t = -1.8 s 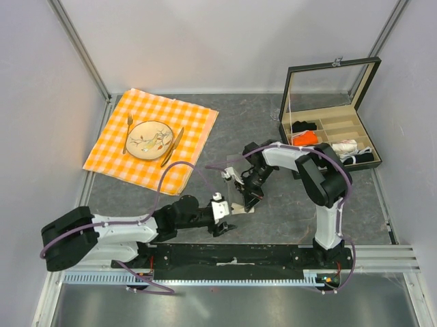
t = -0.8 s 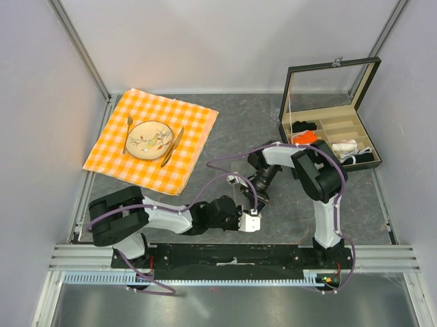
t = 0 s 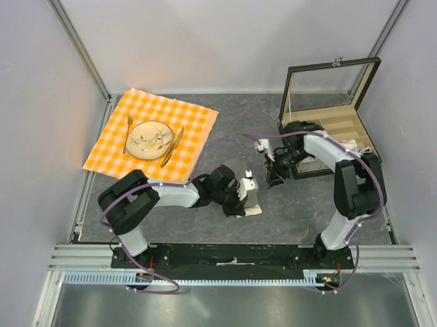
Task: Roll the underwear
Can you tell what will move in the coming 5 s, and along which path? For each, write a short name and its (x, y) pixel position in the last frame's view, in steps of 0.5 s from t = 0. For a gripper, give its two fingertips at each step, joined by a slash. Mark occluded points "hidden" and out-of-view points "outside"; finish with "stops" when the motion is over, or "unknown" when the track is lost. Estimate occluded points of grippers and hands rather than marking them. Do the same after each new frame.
gray underwear with beige waistband: (247, 188) (241, 185) (240, 184) (239, 181) (244, 185) (247, 189) (246, 188) (245, 182) stops
robot's left gripper: (244, 214)/(244, 214) (240, 209)/(240, 209) (240, 207)/(240, 207) (225, 196)/(230, 199) (235, 213)/(238, 228) (245, 207)/(247, 222) (247, 214)/(247, 214) (244, 204)/(244, 204) (244, 203)/(244, 203) (241, 200)/(244, 201) (223, 201)/(227, 207)
robot's right gripper: (266, 187)/(266, 182) (259, 213)/(255, 201) (250, 213)/(246, 204) (249, 205)/(249, 204) (251, 210)/(251, 209) (254, 214)/(254, 213) (257, 210)/(256, 208) (267, 193)/(266, 184) (256, 208)/(252, 197) (251, 199)/(250, 196) (254, 203)/(253, 201)

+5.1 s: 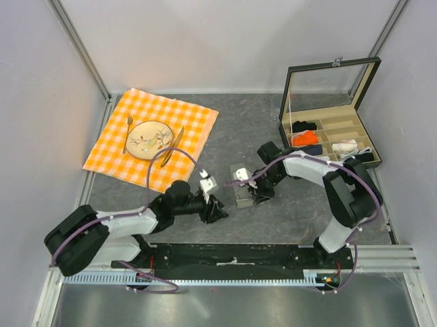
gray underwear with beige waistband: (243, 185) (246, 185) (246, 185) (247, 185) (248, 185) (257, 185) (255, 186) (253, 185) (251, 184) (252, 187) (255, 191)
robot's left gripper: (224, 206)/(228, 214) (246, 204)/(248, 218) (247, 199)/(249, 210) (244, 197)/(247, 209) (247, 203)/(247, 203) (252, 203)/(252, 203) (251, 200)/(251, 200) (249, 198)/(252, 199) (227, 193)/(234, 198) (234, 205)/(238, 219) (239, 203)/(241, 218)
robot's right gripper: (254, 203)/(253, 201) (254, 204)/(253, 202) (254, 205)/(254, 203) (254, 205)/(254, 203) (255, 204)/(255, 202) (273, 183)/(273, 177) (266, 208)/(263, 195) (260, 203)/(257, 193) (259, 197)/(258, 194) (258, 202)/(257, 199) (258, 206)/(258, 204)

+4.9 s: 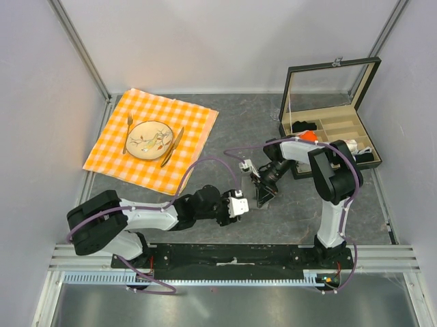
gray underwear with beige waistband: (255, 191) (255, 191) (257, 191) (260, 188) (259, 187) (255, 187) (258, 194) (263, 200) (268, 201) (272, 201) (273, 198)
robot's left gripper: (238, 202)/(241, 216) (248, 199)/(250, 213) (252, 205)/(252, 205) (253, 198)/(253, 198) (254, 196)/(255, 197) (241, 188)/(247, 192) (240, 202)/(241, 216) (254, 202)/(253, 217) (258, 206)/(258, 206) (264, 205)/(264, 205) (262, 202)/(262, 202)
robot's right gripper: (258, 206)/(257, 204) (258, 207)/(258, 205) (261, 203)/(261, 200) (277, 184)/(278, 174) (263, 201)/(260, 189) (262, 194)/(261, 190) (261, 202)/(260, 199) (265, 209)/(264, 207) (269, 205)/(269, 201) (275, 195)/(276, 184) (283, 187)/(287, 179)

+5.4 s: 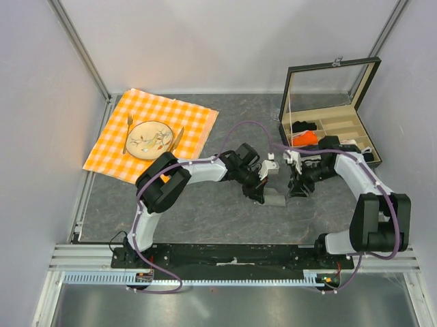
gray underwear with beige waistband: (272, 197) (271, 196) (271, 196) (270, 197) (270, 198) (269, 197) (293, 157) (328, 136) (339, 132) stops
robot's left gripper: (262, 202)/(262, 202) (262, 202)/(262, 202) (262, 202)/(262, 202) (262, 201)/(262, 201) (248, 194)/(252, 200) (230, 183)/(236, 190) (214, 168)/(221, 176) (192, 169)/(203, 180) stops
robot's right gripper: (287, 195)/(287, 186) (278, 201)/(280, 190) (276, 198)/(281, 192) (276, 198)/(278, 195) (275, 198)/(275, 198) (275, 195)/(275, 195) (289, 168)/(289, 167) (340, 132)/(340, 132) (348, 128)/(348, 128) (347, 133)/(347, 133) (346, 136)/(352, 129)

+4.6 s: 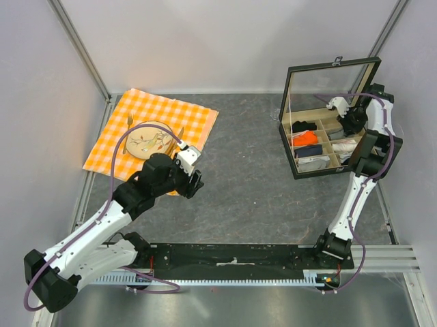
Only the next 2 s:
robot's left gripper: (192, 173)/(203, 183) (191, 171)/(202, 182) (177, 160)/(197, 173) (154, 149)/(177, 164) (147, 156)/(171, 170)
robot's right gripper: (347, 134)/(347, 134) (349, 129)/(358, 119) (349, 105)/(372, 90) (351, 99)/(381, 98) (357, 100)/(388, 101)

